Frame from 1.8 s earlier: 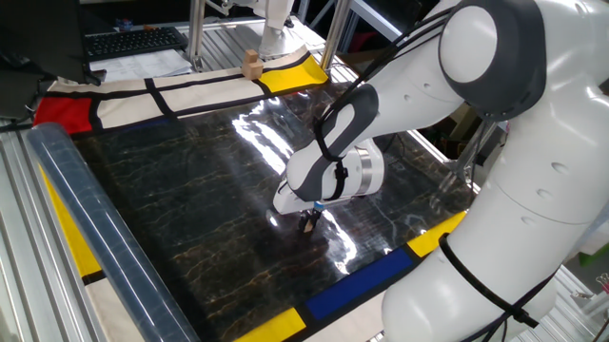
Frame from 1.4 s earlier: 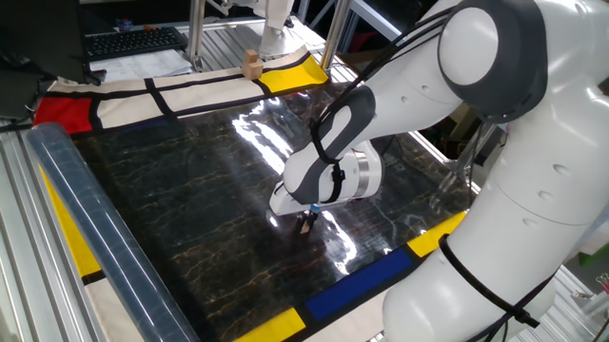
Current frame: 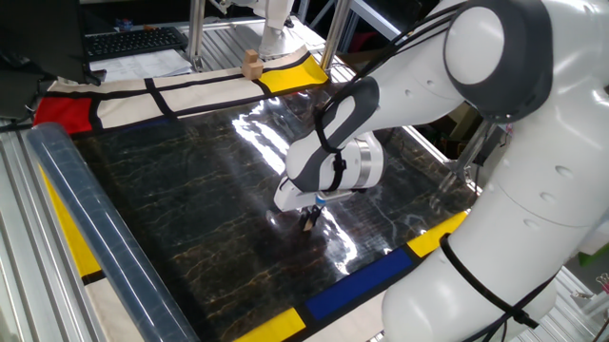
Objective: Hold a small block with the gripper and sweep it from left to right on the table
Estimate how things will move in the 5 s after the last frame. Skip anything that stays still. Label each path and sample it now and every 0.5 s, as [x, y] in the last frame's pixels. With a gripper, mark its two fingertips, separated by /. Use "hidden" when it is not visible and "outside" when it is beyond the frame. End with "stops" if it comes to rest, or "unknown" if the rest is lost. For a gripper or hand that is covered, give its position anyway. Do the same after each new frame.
small wooden block: [307, 225] [307, 225] [307, 225] [306, 225] [305, 225] [304, 225] [302, 225] [299, 226] [295, 229] [291, 232] [287, 235]
robot gripper: [302, 227]/[313, 223] [301, 227]/[312, 223] [300, 227]/[312, 223] [300, 227]/[311, 223] [299, 227]/[310, 223] [297, 227]/[309, 223] [295, 228]/[307, 223] [292, 229]/[304, 225] [288, 231]/[300, 227] [284, 234]/[296, 230] [280, 237]/[292, 232]

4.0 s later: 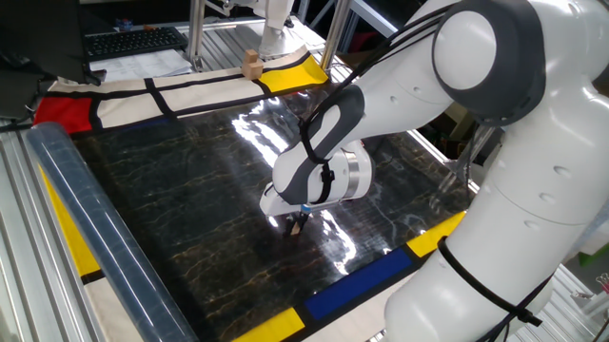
small wooden block: [295, 229] [291, 232] [287, 235] [283, 238] [281, 239] [274, 247] [263, 258] [257, 264] [257, 265] [260, 261] [265, 254]
robot gripper: [288, 231]/[300, 227] [284, 234]/[296, 230] [280, 237]/[292, 232] [276, 240]/[288, 236] [274, 241]/[286, 237] [267, 249]/[280, 245] [257, 260]/[270, 256] [250, 266]/[264, 262] [251, 266]/[264, 262] [253, 263]/[266, 258] [258, 256]/[271, 251]

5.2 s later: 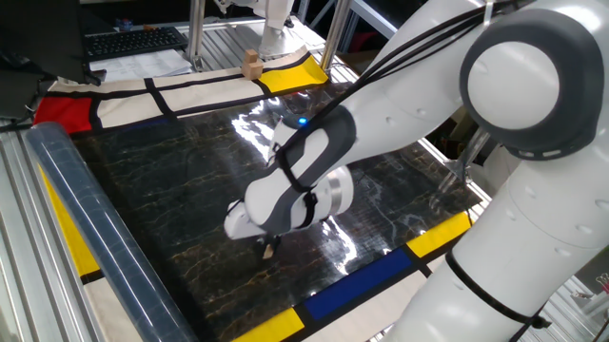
small wooden block: [267, 251] [282, 236] [285, 232] [285, 232] [285, 232] [284, 234] [282, 235] [281, 235] stops
robot gripper: [261, 253]/[274, 248] [276, 238]/[288, 233] [279, 234]/[291, 230] [279, 234]/[291, 229] [279, 234]/[291, 229] [277, 235]/[289, 231] [275, 237]/[288, 232] [274, 237]/[286, 233] stops

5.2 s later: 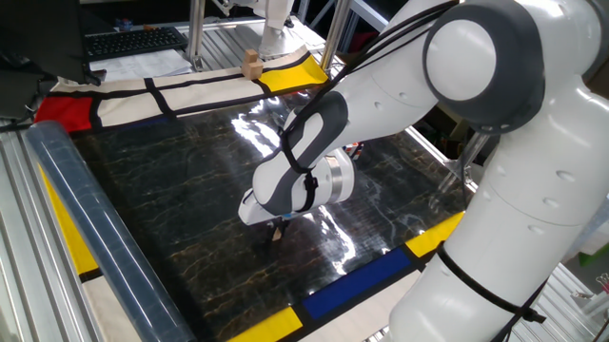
small wooden block: [276, 234] [274, 234] [273, 234] [270, 235] [267, 238] [265, 239] [261, 242] [256, 248] [253, 252] stops
robot gripper: [269, 236]/[282, 232] [267, 236]/[281, 232] [267, 236]/[279, 232] [264, 237]/[277, 233] [260, 240]/[273, 235] [258, 241]/[271, 236] [255, 244]/[268, 240] [250, 250]/[263, 245] [246, 254]/[260, 249] stops

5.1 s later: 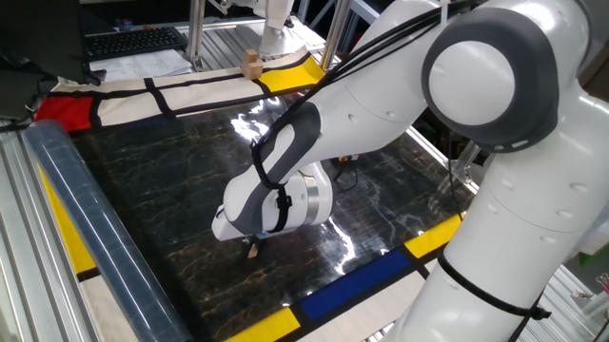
robot gripper: [245, 253]/[259, 248] [245, 253]/[258, 248] [244, 253]/[257, 248] [233, 255]/[263, 245] [227, 256]/[265, 244] [229, 254]/[268, 242] [240, 240]/[280, 229] [250, 226]/[290, 216] [261, 215]/[298, 206] [274, 204]/[305, 195] [286, 194]/[309, 188]

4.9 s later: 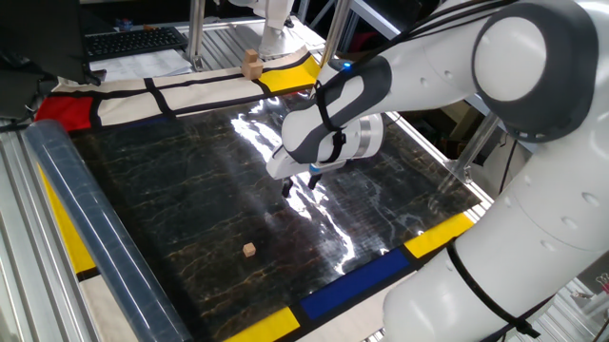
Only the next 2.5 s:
robot gripper: [285, 195]/[311, 187] [293, 192]/[304, 189] [297, 191]/[301, 190] [298, 190]/[302, 189] [307, 183]/[311, 182] [325, 172]/[329, 171]

